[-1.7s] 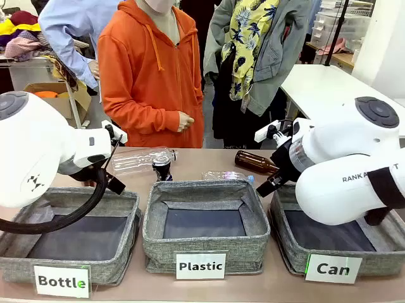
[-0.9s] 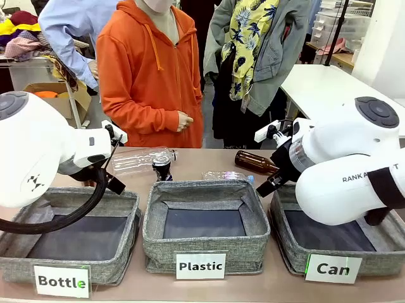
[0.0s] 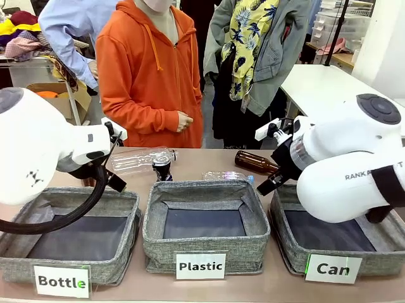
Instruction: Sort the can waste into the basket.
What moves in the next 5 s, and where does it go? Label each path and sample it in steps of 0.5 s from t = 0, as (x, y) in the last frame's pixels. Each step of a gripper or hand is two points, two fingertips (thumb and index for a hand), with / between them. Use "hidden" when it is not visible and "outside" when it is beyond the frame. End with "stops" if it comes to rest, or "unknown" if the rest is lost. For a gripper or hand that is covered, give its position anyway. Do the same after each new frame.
large clear plastic bottle: (143, 161) (143, 161) (143, 161) (143, 161) (143, 161) (148, 147) (154, 130) (163, 113) (202, 172) (209, 199) (207, 212)
hand on the left: (192, 120)/(189, 124) (192, 120)/(189, 124) (192, 119)/(189, 124) (190, 119)/(187, 124) (185, 118)/(181, 123) (174, 117)/(175, 118) (161, 115)/(168, 111) (153, 108)/(169, 101) (186, 166)/(205, 170) (183, 153)/(199, 154) (173, 121)/(183, 119)
robot's left gripper: (122, 191)/(100, 176) (88, 169)/(72, 166) outside outside outside stops
robot's right gripper: (280, 175)/(259, 191) (308, 156)/(284, 159) (386, 139)/(380, 118) outside outside (389, 163)/(365, 144) (375, 160)/(339, 154) (364, 158)/(329, 156) (340, 157)/(311, 156) (326, 167)/(300, 167) (321, 175)/(296, 173)

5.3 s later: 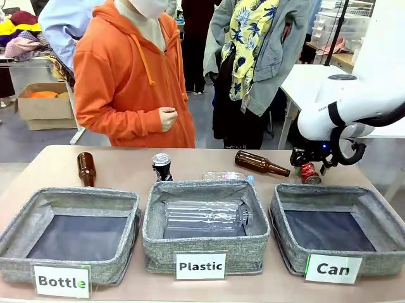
crushed red can: (308, 170) (309, 171) (308, 169) (323, 154) (340, 185) (348, 198) (341, 222) (336, 240) stops
brown glass bottle: (260, 163) (260, 163) (260, 163) (260, 163) (260, 163) (261, 164) (247, 153) (206, 125) (135, 165) (105, 213) (112, 231)
hand on the left: (175, 110)/(174, 116) (175, 110)/(175, 116) (175, 110)/(177, 116) (184, 107)/(184, 113) (223, 138)/(232, 136) (247, 155)/(260, 155) (239, 148)/(253, 150) (193, 122)/(205, 122) (139, 152)/(128, 160) (121, 195)/(100, 210) (126, 199)/(115, 213)
robot's right gripper: (310, 177)/(305, 177) (307, 177)/(307, 177) (310, 175)/(303, 175) (324, 161)/(317, 162) (346, 198)/(344, 202) (345, 205)/(347, 210) (343, 196)/(350, 212) (341, 189)/(348, 208) (344, 177)/(350, 173) (355, 151)/(367, 123) (349, 158)/(359, 134)

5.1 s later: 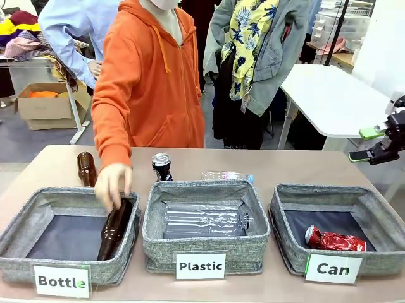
brown glass bottle: (87, 171) (87, 171) (87, 171) (87, 171) (87, 171) (87, 171) (87, 171) (89, 171) (92, 159) (85, 189) (79, 227)
hand on the left: (127, 195)/(118, 208) (151, 151)/(147, 158) outside outside outside outside (135, 136)/(129, 142) (100, 160)/(87, 166) (102, 153)/(84, 162) (98, 176)/(77, 192) (103, 196)/(84, 214)
robot's left gripper: outside outside outside outside outside/(5, 155) (72, 138)/(68, 125) (75, 138)/(73, 119) (87, 148)/(87, 128) outside outside outside

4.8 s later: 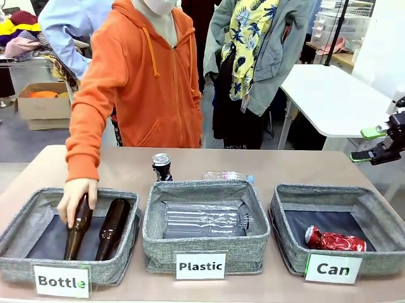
small plastic bottle with blue cap: (227, 179) (227, 179) (227, 179) (227, 179) (227, 179) (227, 179) (227, 179) (230, 171) (218, 181) (208, 199) (203, 208)
hand on the left: (92, 208)/(71, 227) (119, 179)/(104, 194) (145, 151)/(138, 162) (171, 122)/(171, 129) (174, 123)/(175, 129) (190, 130)/(191, 136) (217, 155)/(222, 162) (224, 166)/(234, 173) (219, 179)/(213, 186) (229, 155)/(220, 161) (190, 140)/(185, 145)
hand on the right: outside outside outside (199, 144)/(201, 149) (200, 144)/(202, 149) (200, 145)/(202, 150) outside (208, 145)/(209, 150) (208, 145)/(209, 150) outside (202, 145)/(204, 150)
robot's left gripper: outside outside outside (51, 150)/(65, 131) (117, 183)/(127, 160) (123, 184)/(131, 162) (139, 181)/(143, 163) (102, 167)/(108, 149) outside/(3, 147) (56, 165)/(63, 145) (79, 157)/(82, 139)

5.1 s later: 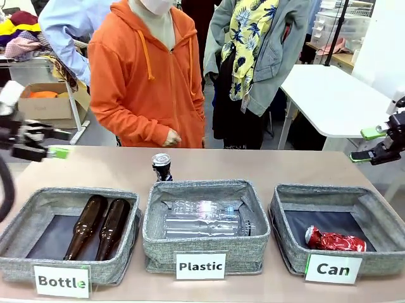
dented black can: (163, 171) (163, 171) (163, 171) (163, 171) (163, 171) (163, 171) (163, 171) (158, 163) (153, 153) (111, 148) (101, 165)
hand on the left: (180, 139)/(175, 144) (175, 140)/(170, 143) (170, 145)/(165, 148) outside outside outside outside outside outside outside outside
robot's left gripper: (63, 155)/(66, 137) (89, 163)/(91, 144) (131, 172)/(132, 153) (150, 179)/(152, 162) (156, 178)/(157, 162) (163, 178)/(164, 163) (172, 177)/(172, 171) (174, 176)/(175, 175) (167, 162)/(167, 156) (123, 156)/(126, 147) (113, 174)/(116, 164)

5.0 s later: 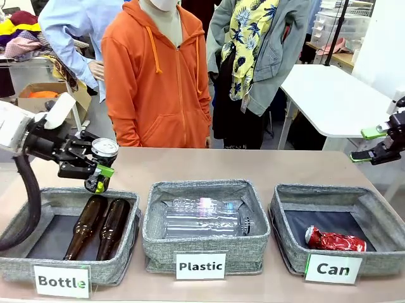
crushed red can: (335, 240) (335, 240) (335, 240) (335, 240) (335, 240) (337, 242) (341, 244) (342, 245) stops
dented black can: (101, 165) (156, 156) (246, 175) (337, 195) (349, 180) (345, 194) (336, 215) (340, 219) (342, 222) stops
robot's left gripper: (113, 174)/(116, 164) (172, 166)/(176, 153) (312, 196)/(316, 180) (345, 212)/(349, 201) (358, 194)/(359, 183) (358, 201)/(360, 183) (352, 199)/(357, 173) (323, 183)/(325, 161) (219, 158)/(220, 144) (102, 145)/(104, 145) (61, 156)/(65, 164)
robot's right gripper: (351, 158)/(362, 134) (370, 153)/(381, 129) outside outside outside outside outside outside (348, 173)/(345, 158) (287, 167)/(287, 146) (308, 152)/(311, 129)

